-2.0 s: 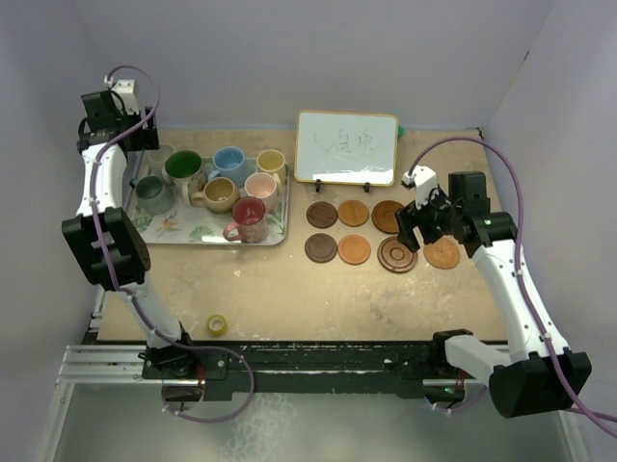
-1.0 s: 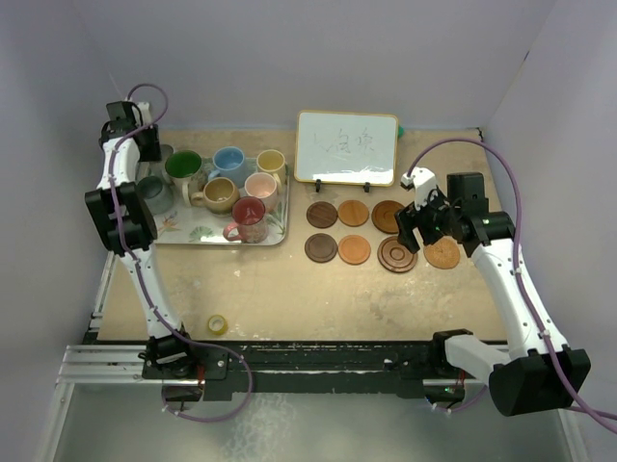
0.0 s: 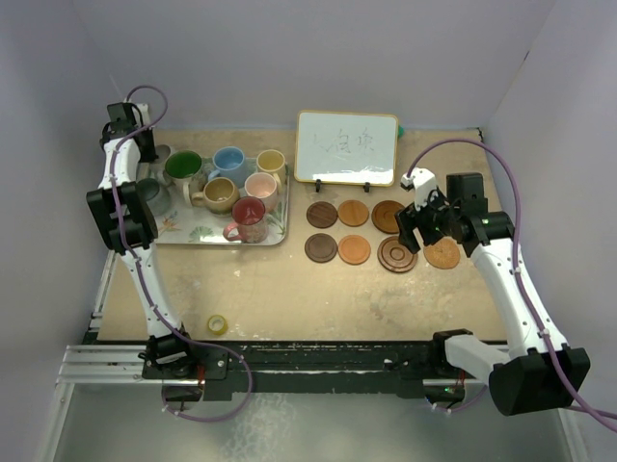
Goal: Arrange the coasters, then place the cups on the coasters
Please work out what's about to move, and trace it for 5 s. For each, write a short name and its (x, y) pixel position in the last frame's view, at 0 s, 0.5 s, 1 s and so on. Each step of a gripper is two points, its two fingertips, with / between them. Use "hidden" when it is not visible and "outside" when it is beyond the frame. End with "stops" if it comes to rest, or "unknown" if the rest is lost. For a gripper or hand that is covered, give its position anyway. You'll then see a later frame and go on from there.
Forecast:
white mug: (161, 160) (159, 157) (147, 132) (215, 146) (310, 175) (343, 196) (354, 201) (357, 205) (357, 209) (358, 212) (366, 212)
robot's left gripper: (152, 160)/(154, 160) (148, 157)/(151, 156) (130, 130)/(133, 129) (209, 122)/(212, 123) (314, 166)/(316, 168) (330, 177)/(332, 179) (335, 183)/(338, 184) (339, 186)/(342, 188) (342, 190)/(345, 192) (349, 192)/(353, 194) (355, 190)/(363, 194)
robot's right gripper: (400, 239)/(421, 222) (399, 239)/(420, 223) (396, 225)/(416, 208) (379, 193)/(400, 177) (362, 172)/(383, 163) (359, 188)/(382, 185) (354, 191)/(375, 190) (358, 193)/(374, 193) (363, 201)/(370, 201) (368, 208)/(370, 208) (372, 210)/(374, 210)

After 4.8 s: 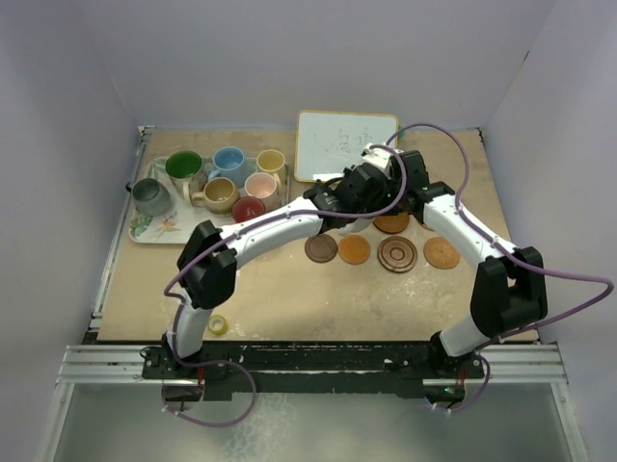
white mug: (359, 214) (384, 207) (414, 201) (427, 203) (435, 205) stops
robot's left gripper: (352, 193)/(357, 196) (357, 180)/(372, 188) (321, 174)/(343, 191) (298, 183)/(320, 204) (292, 182)/(315, 203) (292, 182)/(315, 203) (293, 183)/(315, 204) (292, 181)/(315, 202) (288, 182)/(311, 204) (243, 164)/(270, 181) (152, 159)/(183, 165)
robot's right gripper: (370, 209)/(372, 209) (386, 208)/(388, 208) (437, 197)/(439, 197) (451, 200)/(453, 199) (451, 202)/(453, 202) (452, 202)/(454, 202) (453, 203)/(455, 202) (450, 205)/(457, 203) (450, 199)/(464, 197) (443, 174)/(467, 171) (421, 198)/(442, 193)

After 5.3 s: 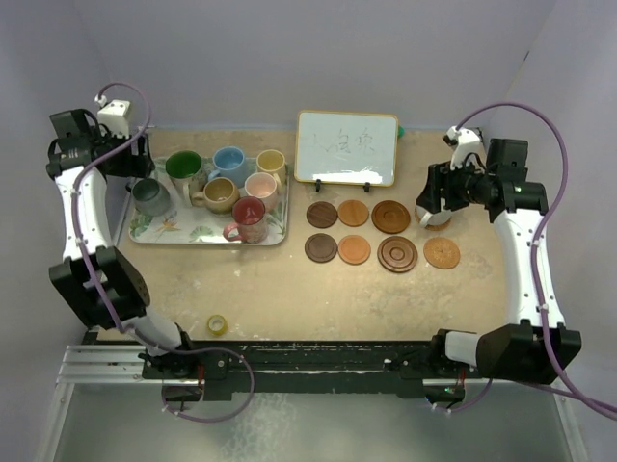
gray-blue mug: (150, 196) (150, 196) (150, 196) (153, 198) (155, 204) (157, 211) (156, 210) (157, 210) (158, 211) (190, 208) (226, 204)
robot's left gripper: (126, 162)/(154, 166) (123, 167)/(144, 178) (140, 169)/(153, 187) (157, 178)/(162, 189) (156, 194)/(158, 198) (148, 204)/(157, 211) (148, 193)/(155, 200) (153, 200)/(156, 204) (154, 203)/(156, 205) (150, 200)/(152, 202) (198, 188)/(201, 191)

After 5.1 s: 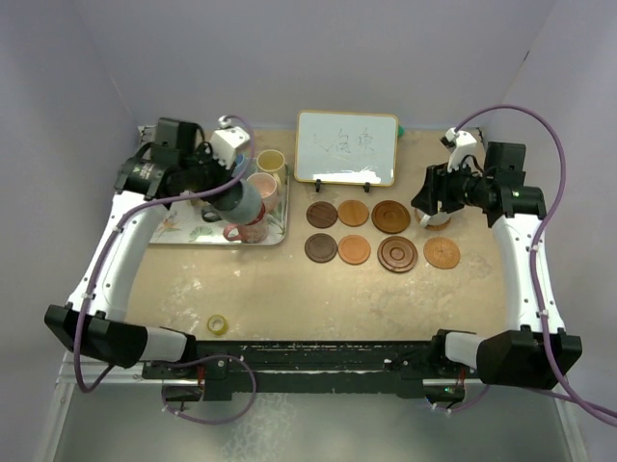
gray-blue mug: (237, 203) (293, 241) (307, 271) (307, 278) (308, 280) (308, 280) (308, 280) (308, 280) (310, 280) (316, 282) (320, 284)
robot's left gripper: (227, 188)/(230, 190) (298, 227)/(301, 230) (301, 257)/(303, 260) (302, 264)/(304, 267) (303, 266)/(307, 272) (302, 252)/(313, 271) (233, 200)/(253, 216) (191, 187)/(215, 198) (181, 185)/(206, 195) stops
robot's right gripper: (413, 201)/(431, 195) (409, 212)/(426, 206) (417, 216)/(436, 210) (417, 218)/(436, 212) (416, 221)/(435, 214) (412, 223)/(431, 216) (366, 237)/(381, 223) (324, 265)/(334, 246) (320, 274)/(328, 258) (326, 267)/(329, 259) (328, 271)/(333, 258)

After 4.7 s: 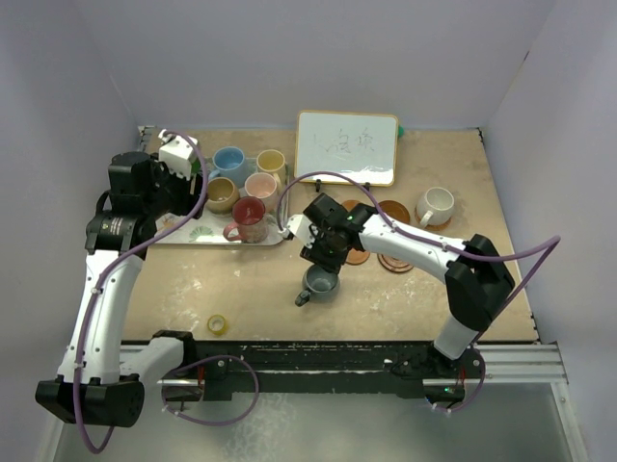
gray-blue mug: (320, 284) (320, 284) (335, 279) (398, 247) (450, 241) stops
robot's right gripper: (328, 270)/(332, 258) (329, 273)/(332, 264) (338, 264)/(338, 264) (412, 231)/(413, 230) (463, 226)/(464, 225) (460, 222)/(460, 221) (457, 225)/(457, 224) (456, 229)/(457, 228) (456, 229)/(456, 228) (454, 230)/(456, 226) (455, 225)/(462, 214)

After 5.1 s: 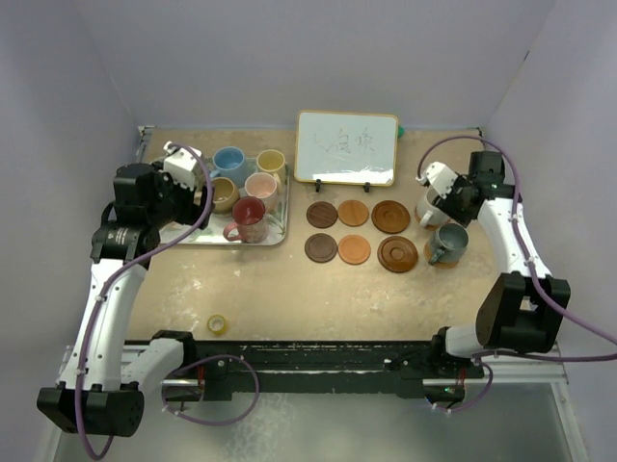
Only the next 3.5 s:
tan round mug: (219, 195) (219, 195) (219, 195) (219, 195) (219, 195) (219, 196) (217, 196) (206, 186)
robot's left gripper: (184, 191)/(214, 205) (194, 181)/(220, 197) (205, 167)/(225, 186) (213, 168)/(228, 186) (218, 180)/(226, 191) (221, 186)/(224, 190) (216, 189)/(218, 192) (191, 163)/(193, 165)
robot's right gripper: (457, 217)/(467, 203) (417, 214)/(431, 197) (395, 222)/(410, 207) (392, 228)/(408, 212) stops

